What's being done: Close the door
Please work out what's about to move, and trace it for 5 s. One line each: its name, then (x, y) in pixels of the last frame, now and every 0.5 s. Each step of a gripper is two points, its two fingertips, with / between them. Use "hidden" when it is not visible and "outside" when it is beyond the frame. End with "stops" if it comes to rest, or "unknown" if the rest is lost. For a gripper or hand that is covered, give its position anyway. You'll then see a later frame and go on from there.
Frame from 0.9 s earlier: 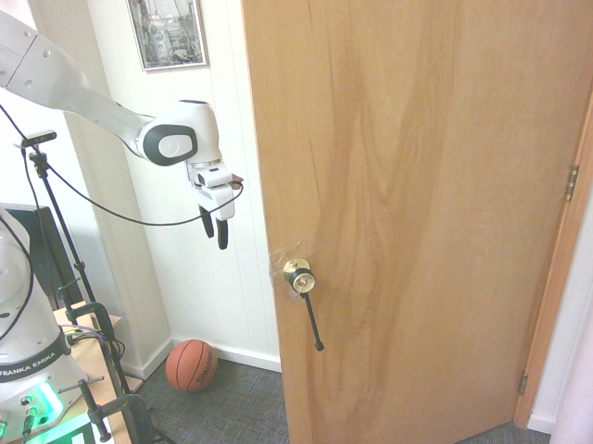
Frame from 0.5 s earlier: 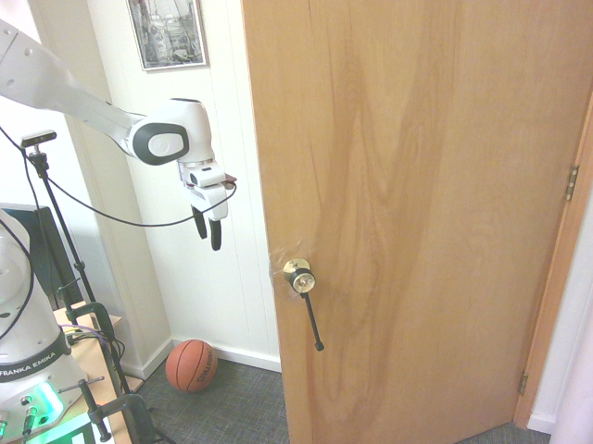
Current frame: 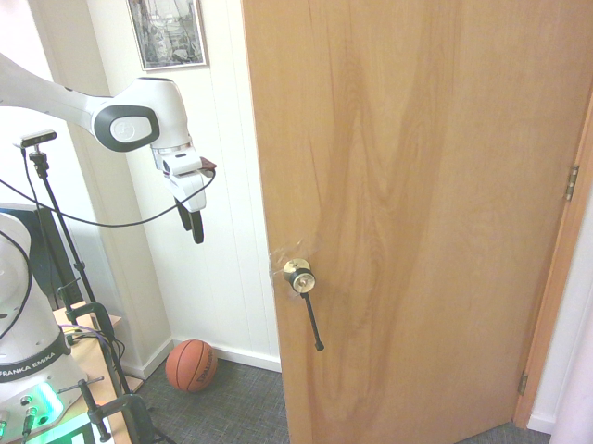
wooden door: (410, 209) (410, 209) (410, 209) (410, 209) (408, 208) (409, 205) (417, 196) (420, 192) stops
gripper: (201, 242)/(191, 230) (211, 247)/(203, 232) (234, 272)/(231, 250) (262, 275)/(259, 250) (305, 247)/(299, 222) (296, 206)/(285, 189) (289, 167)/(277, 157) (290, 174)/(275, 167) (277, 191)/(262, 184) (286, 188)/(277, 184) (283, 188)/(280, 186)

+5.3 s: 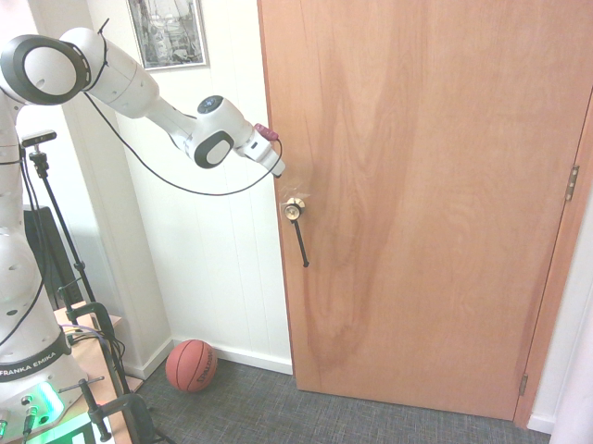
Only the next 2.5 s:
gripper: (280, 177)/(279, 177) (295, 167)/(295, 167) (298, 161)/(298, 161) (298, 170)/(298, 170) (298, 170)/(298, 170) (308, 178)/(308, 178)

